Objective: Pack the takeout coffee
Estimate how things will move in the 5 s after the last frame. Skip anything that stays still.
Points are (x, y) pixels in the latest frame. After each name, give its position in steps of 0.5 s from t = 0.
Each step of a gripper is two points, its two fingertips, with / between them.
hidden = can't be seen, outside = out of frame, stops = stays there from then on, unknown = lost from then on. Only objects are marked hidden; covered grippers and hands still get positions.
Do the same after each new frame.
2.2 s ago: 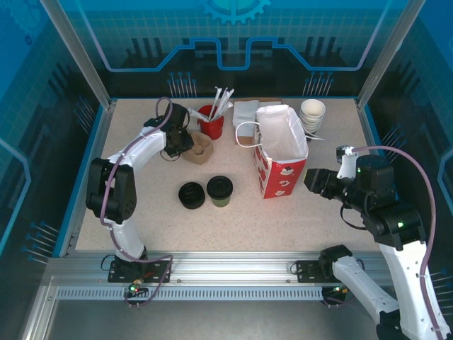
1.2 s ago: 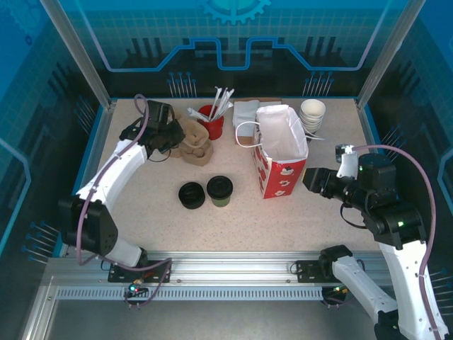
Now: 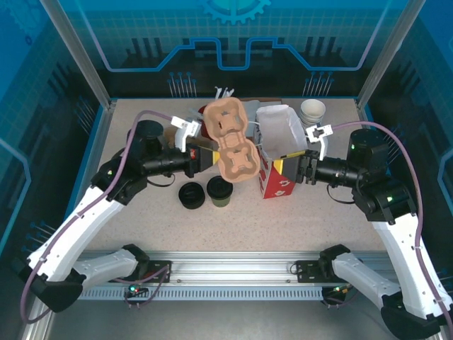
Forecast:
brown pulp cup carrier: (231, 140) (247, 146) (252, 146) (257, 143) (259, 148) (260, 156) (261, 157) (263, 156) (264, 155) (265, 152) (266, 145)
robot's left gripper: (218, 155)/(219, 155) (234, 161)/(234, 161) (237, 160)/(238, 160) (233, 149)/(241, 157) (239, 132)/(249, 149) (252, 143)/(260, 165) (259, 149)/(263, 166) (260, 151)/(264, 164) (262, 148)/(266, 164) (265, 151)/(268, 161) (269, 141)/(272, 152)
robot's right gripper: (276, 162)/(282, 159) (272, 163)/(278, 160) (271, 167)/(274, 165) (276, 165)/(276, 165) (278, 166)/(278, 166) (279, 174)/(279, 174) (278, 175)/(278, 175) (279, 173)/(280, 173) (282, 172)/(282, 172) (284, 170)/(284, 170) (308, 157)/(317, 157)

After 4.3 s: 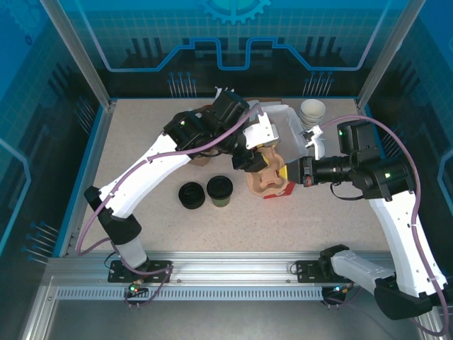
brown pulp cup carrier: (265, 154) (266, 148) (267, 141) (268, 134) (269, 134) (269, 136) (268, 145) (266, 152) (263, 155) stops
red and white paper bag: (280, 150) (280, 150) (280, 150) (280, 150) (280, 152) (279, 154) (275, 159) (272, 168) (271, 170) (270, 172) (268, 172)
robot's left gripper: (264, 149)/(267, 164) (270, 146)/(272, 156) (267, 130)/(271, 140) (266, 125)/(271, 135) (266, 125)/(271, 134) (268, 127)/(272, 137) (267, 139)/(271, 148) (267, 149)/(271, 158) (261, 152)/(265, 159) stops
robot's right gripper: (282, 172)/(282, 172) (293, 164)/(300, 164) (313, 141)/(323, 142) (304, 131)/(316, 131) (299, 140)/(304, 140) (296, 143)/(297, 143) (293, 148)/(294, 148) (290, 159)/(290, 159) (289, 160)/(290, 160) (286, 162)/(287, 162) (284, 162)/(284, 162)

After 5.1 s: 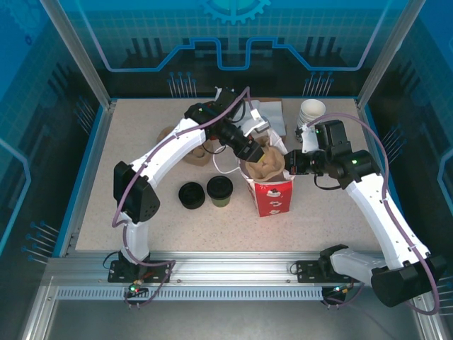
brown pulp cup carrier: (261, 154) (260, 155) (260, 155) (261, 155) (263, 156) (263, 156) (263, 156) (264, 155) (266, 158) (266, 161) (266, 164)
robot's left gripper: (260, 154)/(264, 159) (259, 157)/(263, 163) (259, 157)/(264, 164) (259, 156)/(264, 162) (258, 157)/(264, 162) (259, 158)/(265, 163) (259, 157)/(265, 161) (260, 156)/(266, 161) (262, 157)/(268, 163) (265, 160)/(270, 168) (264, 164)/(268, 172)
robot's right gripper: (284, 162)/(284, 162) (282, 162)/(283, 162) (283, 163)/(291, 164) (287, 168)/(296, 170) (290, 180)/(298, 184) (281, 178)/(288, 182) (279, 176)/(285, 180) (283, 177)/(283, 177) (280, 182)/(281, 182) (279, 183)/(279, 183) (284, 178)/(288, 181)

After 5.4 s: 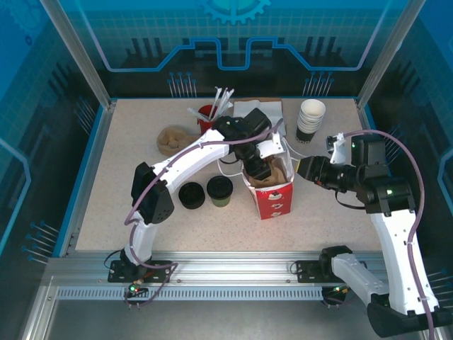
brown pulp cup carrier: (266, 166) (268, 167) (269, 170) (270, 173) stops
red and white paper bag: (270, 176) (272, 177) (273, 178) (273, 178) (272, 178) (272, 178) (274, 178) (275, 178) (278, 172) (279, 169) (279, 168)
robot's left gripper: (263, 168)/(267, 177) (266, 169)/(269, 178) (269, 173)/(271, 183) (269, 175)/(270, 185) (269, 176)/(270, 186) (269, 177)/(270, 188) (270, 170)/(274, 187) (276, 155)/(282, 175) (262, 130)/(274, 148) (243, 141)/(255, 157) (243, 144)/(255, 159)
robot's right gripper: (297, 167)/(304, 170) (294, 166)/(304, 170) (294, 168)/(300, 169) (296, 169)/(297, 169) (298, 169)/(298, 169) (298, 168)/(299, 168) (299, 168)/(299, 168) (296, 168)/(302, 169) (297, 145)/(309, 146) (301, 133)/(317, 134) (304, 139)/(321, 140)

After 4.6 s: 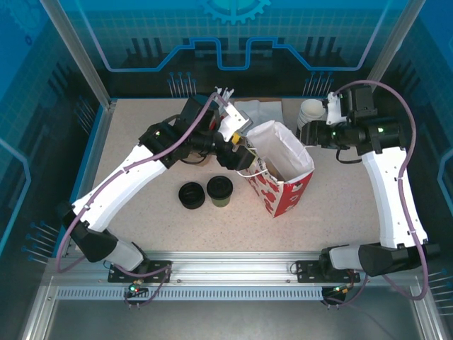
red and white paper bag: (279, 168) (279, 168) (279, 168) (278, 168) (277, 169) (276, 171) (275, 171) (275, 174) stops
robot's left gripper: (242, 142)/(255, 157) (243, 144)/(256, 159) (243, 145)/(255, 160) (243, 145)/(255, 160) (240, 145)/(252, 160) (245, 151)/(257, 162) (268, 163)/(278, 167) (269, 174)/(280, 178) (270, 179)/(281, 184) (269, 181)/(280, 187) (270, 186)/(280, 191)
robot's right gripper: (305, 136)/(322, 137) (297, 133)/(313, 132) (279, 129)/(293, 127) (281, 136)/(281, 136) (296, 137)/(296, 137) (297, 146)/(297, 146) (302, 150)/(303, 150) (303, 154)/(303, 154) (303, 157)/(303, 157) stops

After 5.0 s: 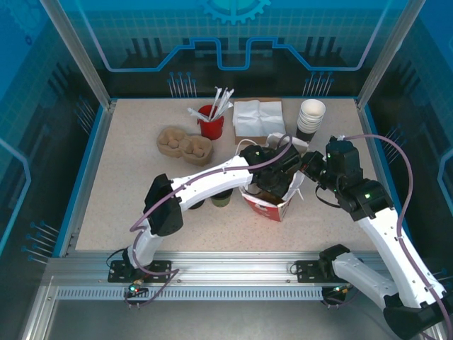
brown pulp cup carrier: (275, 183) (276, 182) (276, 183) (274, 185) (274, 186) (274, 186) (274, 183) (273, 180) (270, 178) (261, 174) (263, 171)
red and white paper bag: (275, 177) (275, 178) (274, 178) (274, 177) (273, 177) (274, 177) (274, 175) (274, 171) (271, 166) (265, 161) (265, 158)
robot's left gripper: (270, 186)/(280, 191) (267, 189)/(277, 194) (267, 197)/(276, 201) (267, 200)/(276, 204) (267, 202)/(276, 205) (268, 203)/(276, 206) (268, 189)/(276, 192) (268, 177)/(278, 180) (247, 147)/(259, 151) (215, 150)/(228, 152) (206, 154)/(222, 157)
robot's right gripper: (303, 159)/(304, 159) (304, 160)/(304, 160) (303, 158)/(304, 158) (301, 158)/(302, 158) (298, 157)/(298, 158) (298, 158)/(298, 158) (300, 159)/(301, 159) (303, 157)/(304, 158) (296, 144)/(297, 144) (283, 137)/(283, 137) (280, 127)/(286, 131)

